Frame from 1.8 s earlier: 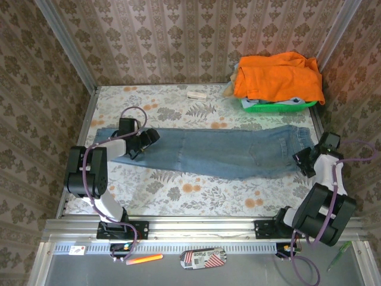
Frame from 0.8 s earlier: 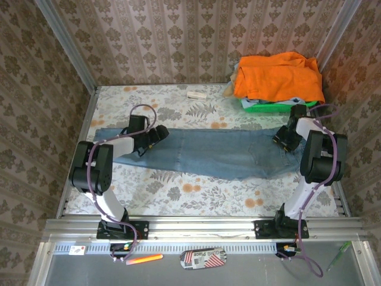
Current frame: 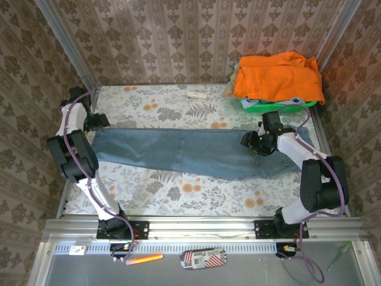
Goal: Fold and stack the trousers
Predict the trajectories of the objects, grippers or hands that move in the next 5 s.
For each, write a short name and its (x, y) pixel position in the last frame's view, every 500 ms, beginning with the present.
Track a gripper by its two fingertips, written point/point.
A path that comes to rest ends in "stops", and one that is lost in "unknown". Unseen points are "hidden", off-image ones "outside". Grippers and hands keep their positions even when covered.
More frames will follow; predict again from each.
blue denim trousers: (212, 151) (212, 151) (212, 151) (212, 150) (220, 150) (229, 151) (233, 152) (235, 152) (235, 152) (235, 152) (229, 152)
robot's left gripper: (88, 133)/(105, 127) (89, 149)/(105, 145) (104, 148)/(106, 147) (102, 142)/(103, 141) (134, 128)/(135, 128) (184, 128)/(184, 128) (211, 137)/(212, 137) (213, 154)/(229, 148) (161, 139)/(178, 132) (167, 153)/(176, 149) (172, 151)/(172, 151)
robot's right gripper: (243, 143)/(254, 149) (238, 137)/(249, 143) (239, 136)/(250, 142) (240, 135)/(251, 141) (240, 137)/(251, 143) (241, 141)/(252, 147) (242, 141)/(253, 146) (243, 142)/(254, 147) (216, 139)/(225, 141) (214, 154)/(223, 156) (215, 153)/(223, 156)

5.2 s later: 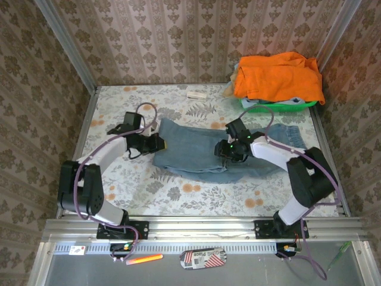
blue denim trousers: (225, 151) (191, 148) (177, 144) (189, 145) (199, 145) (203, 146) (205, 146) (205, 146) stops
robot's left gripper: (164, 147)/(165, 147) (129, 145)/(130, 144) (127, 128)/(128, 127) (164, 122)/(165, 122) (211, 131)/(212, 130) (231, 130)/(232, 129) (231, 141)/(247, 140) (194, 143)/(209, 141) (186, 156)/(197, 153) (188, 146)/(199, 143) (185, 160)/(197, 157)
robot's right gripper: (217, 153)/(226, 155) (246, 137)/(256, 142) (245, 146)/(254, 149) (241, 146)/(250, 149) (243, 146)/(252, 149) (241, 149)/(251, 152) (253, 138)/(264, 143) (231, 126)/(235, 127) (235, 154)/(235, 154) (237, 142)/(238, 143) (235, 169)/(237, 169)

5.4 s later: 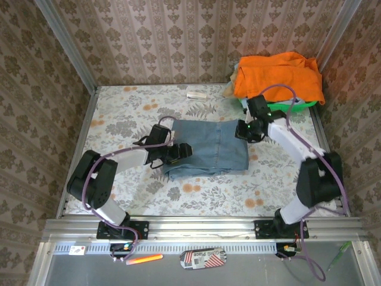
blue denim trousers: (207, 148) (207, 148) (198, 147) (171, 139) (148, 128) (148, 128) (147, 127) (146, 114) (129, 99) (127, 94) (122, 94)
robot's left gripper: (180, 157)/(191, 153) (177, 152)/(189, 149) (167, 147)/(179, 145) (160, 154)/(174, 151) (154, 155)/(169, 151) (162, 163)/(177, 161) (166, 159)/(179, 152) (169, 142)/(178, 133) (149, 116)/(158, 107) (153, 108)/(160, 99) (143, 109)/(150, 99)
robot's right gripper: (237, 136)/(239, 137) (237, 134)/(243, 135) (235, 159)/(247, 161) (194, 156)/(204, 157) (170, 150)/(180, 151) (208, 145)/(221, 147) (229, 153)/(242, 156) (231, 158)/(244, 161) stops

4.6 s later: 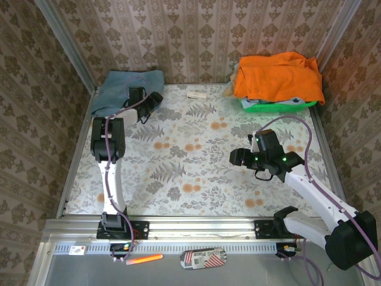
robot's left gripper: (152, 108)/(160, 98) (143, 109)/(151, 99) (147, 112)/(158, 102) (145, 114)/(160, 106) (116, 139)/(139, 138) (102, 149)/(124, 145) (111, 135)/(132, 133) stops
robot's right gripper: (231, 158)/(244, 160) (231, 158)/(244, 160) (233, 152)/(251, 155) (238, 138)/(258, 141) (246, 134)/(266, 136) (247, 130)/(269, 128) (257, 130)/(279, 130) (253, 135)/(273, 135) stops

